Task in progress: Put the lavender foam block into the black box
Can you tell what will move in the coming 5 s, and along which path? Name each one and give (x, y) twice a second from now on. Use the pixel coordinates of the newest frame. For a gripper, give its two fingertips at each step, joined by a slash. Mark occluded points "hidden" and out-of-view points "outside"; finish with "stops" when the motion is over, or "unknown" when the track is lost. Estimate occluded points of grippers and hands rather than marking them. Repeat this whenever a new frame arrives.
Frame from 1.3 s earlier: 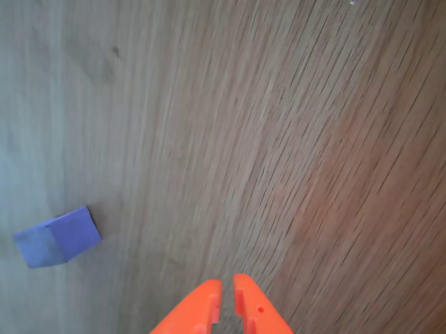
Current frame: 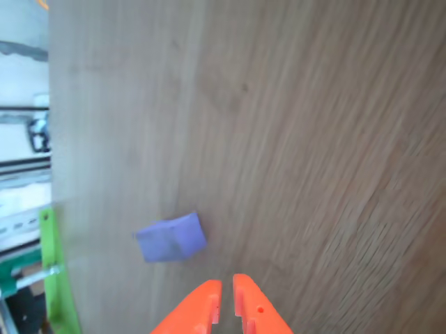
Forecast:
lavender foam block: (171, 239) (197, 227) (222, 215) (247, 202) (229, 171) (211, 139) (193, 107) (192, 122) (190, 137) (189, 152) (193, 159)

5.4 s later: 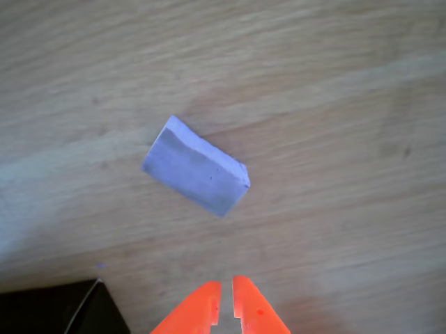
lavender foam block: (197, 165) (209, 164) (220, 164) (230, 164) (238, 164) (225, 172) (212, 180) (199, 189) (185, 201) (171, 214) (165, 228)
orange gripper: (216, 282)/(238, 276) (217, 281)/(238, 275) (217, 280)/(239, 274) (177, 281)/(240, 273) (75, 282)/(239, 273) (73, 283)/(239, 274) (70, 285)/(240, 274) stops

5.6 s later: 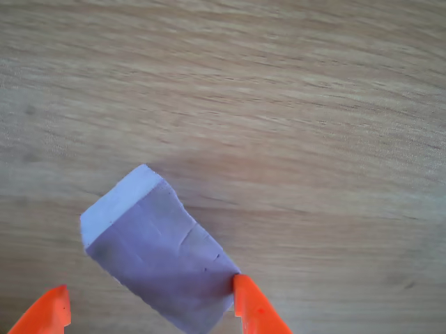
lavender foam block: (160, 246) (156, 258) (166, 262) (179, 262) (190, 262) (191, 259) (191, 258) (190, 257) (190, 257) (159, 228) (134, 205)
orange gripper: (63, 285)/(238, 275) (67, 284)/(238, 274) (95, 286)/(237, 275) (128, 288)/(237, 277) (155, 290)/(237, 278) (154, 286)/(239, 273) (154, 286)/(239, 273) (153, 285)/(240, 272) (153, 285)/(240, 272) (188, 283)/(240, 274) (216, 282)/(239, 276)

